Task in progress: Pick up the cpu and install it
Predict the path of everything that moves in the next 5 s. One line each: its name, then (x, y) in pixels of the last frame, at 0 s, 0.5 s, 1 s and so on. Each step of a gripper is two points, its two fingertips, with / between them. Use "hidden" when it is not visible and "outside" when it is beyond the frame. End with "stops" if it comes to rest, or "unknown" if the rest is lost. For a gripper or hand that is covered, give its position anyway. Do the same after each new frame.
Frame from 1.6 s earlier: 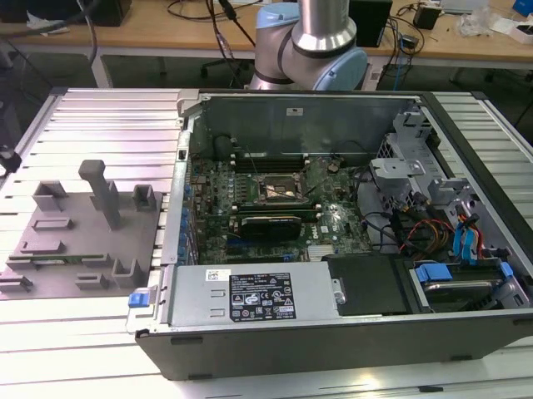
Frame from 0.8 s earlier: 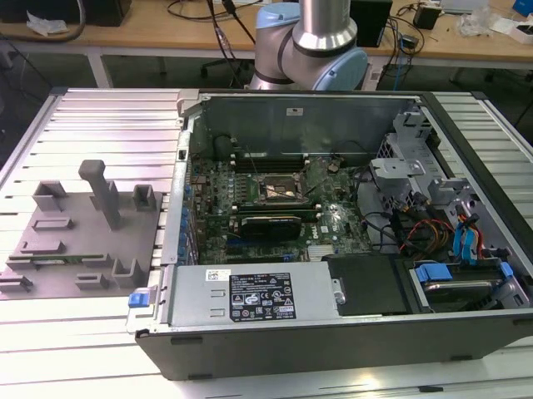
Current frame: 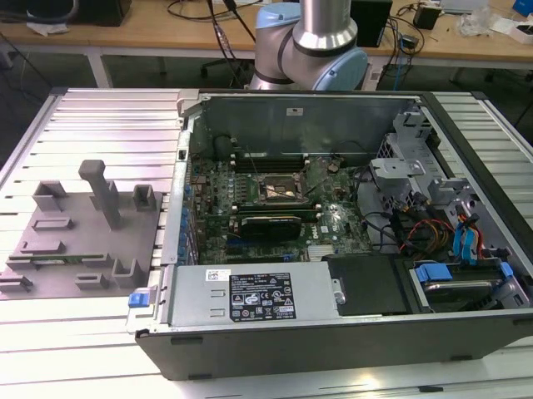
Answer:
silver square CPU: hidden hidden hidden hidden hidden hidden hidden (0, 96) (1, 96) (2, 96) (13, 96)
gripper: outside outside outside outside outside outside (7, 105)/outside (18, 105)/outside (29, 105)/outside (39, 105)/outside (50, 105)/(8, 106)

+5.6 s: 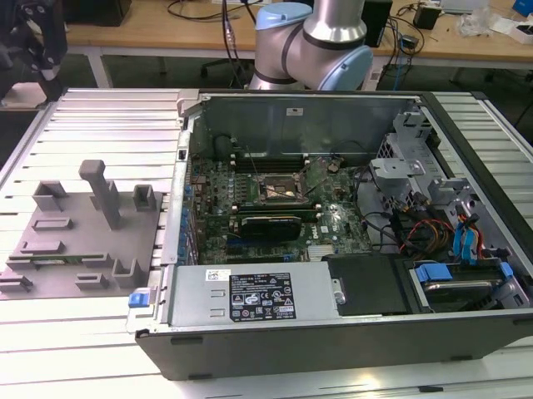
silver square CPU: (23, 96) (41, 96) (54, 96) (67, 96) (84, 96) (102, 96) (120, 96) (137, 96) (153, 96) (170, 96) (189, 96)
gripper: (61, 105)/(19, 106) (72, 105)/(31, 106) (89, 105)/(48, 106) (100, 105)/(59, 106) (113, 105)/(73, 106) (135, 105)/(95, 106) (148, 105)/(109, 106) (168, 105)/(129, 106) (179, 105)/(140, 106) (197, 105)/(158, 106) (211, 105)/(173, 106)

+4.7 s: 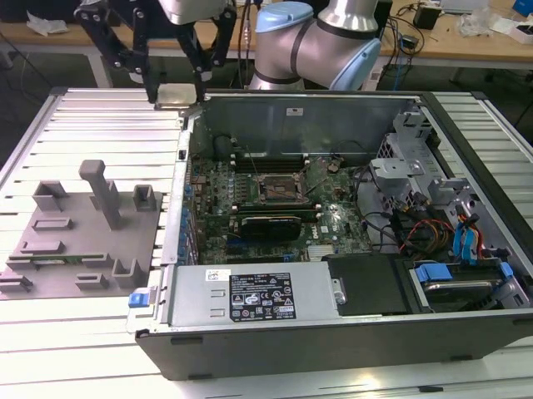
silver square CPU: (177, 96) (197, 96) (222, 97) (253, 97) (267, 97) (273, 98) (272, 104) (272, 107) (273, 113) (275, 117) (277, 123)
gripper: (202, 105)/(163, 106) (220, 105)/(182, 106) (243, 105)/(205, 106) (271, 105)/(234, 106) (289, 105)/(252, 106) (290, 106)/(253, 107) (289, 110)/(253, 112) (288, 113)/(252, 114) (289, 118)/(254, 119) (291, 123)/(257, 124) (292, 129)/(260, 130)

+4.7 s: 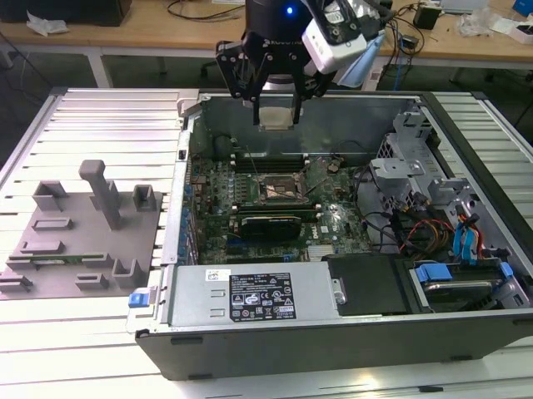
silver square CPU: (276, 119) (278, 126) (280, 133) (283, 139) (283, 143) (282, 147) stops
gripper: (292, 125)/(259, 126) (293, 131)/(261, 132) (294, 138)/(263, 139) (296, 143)/(266, 143) (296, 148)/(267, 148) (295, 152)/(266, 153) (294, 156)/(266, 157) (295, 160)/(267, 160) (297, 158)/(270, 159) (296, 153)/(269, 154) (295, 152)/(269, 152)

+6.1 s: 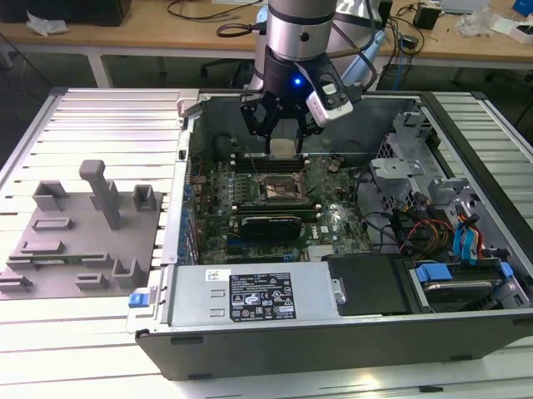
gripper: (295, 152)/(269, 153) (295, 152)/(269, 153) (296, 153)/(270, 152) (297, 155)/(271, 152) (297, 156)/(271, 152) (298, 158)/(273, 151) (298, 160)/(274, 151) (298, 162)/(276, 151) (298, 164)/(277, 151) (297, 166)/(279, 152) (296, 168)/(281, 152)

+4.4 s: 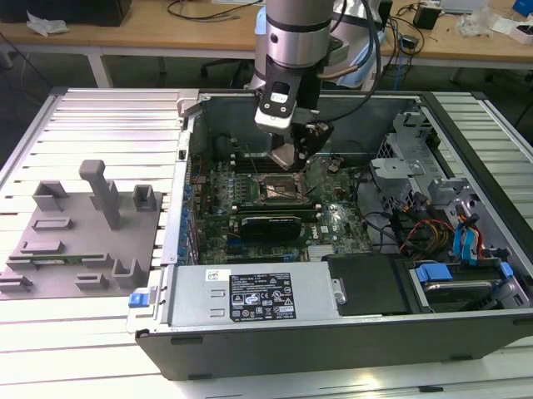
silver square CPU: (286, 156) (286, 157) (287, 159) (287, 160) (288, 161) (288, 162) (288, 164) (287, 166) (286, 168) (285, 171) (285, 173)
gripper: (297, 166)/(279, 152) (296, 168)/(280, 152) (295, 170)/(282, 153) (294, 172)/(284, 154) (293, 173)/(285, 155) (292, 174)/(286, 156) (291, 175)/(287, 156) (291, 177)/(286, 159) (289, 181)/(285, 162) (288, 182)/(285, 164) (287, 187)/(283, 169)

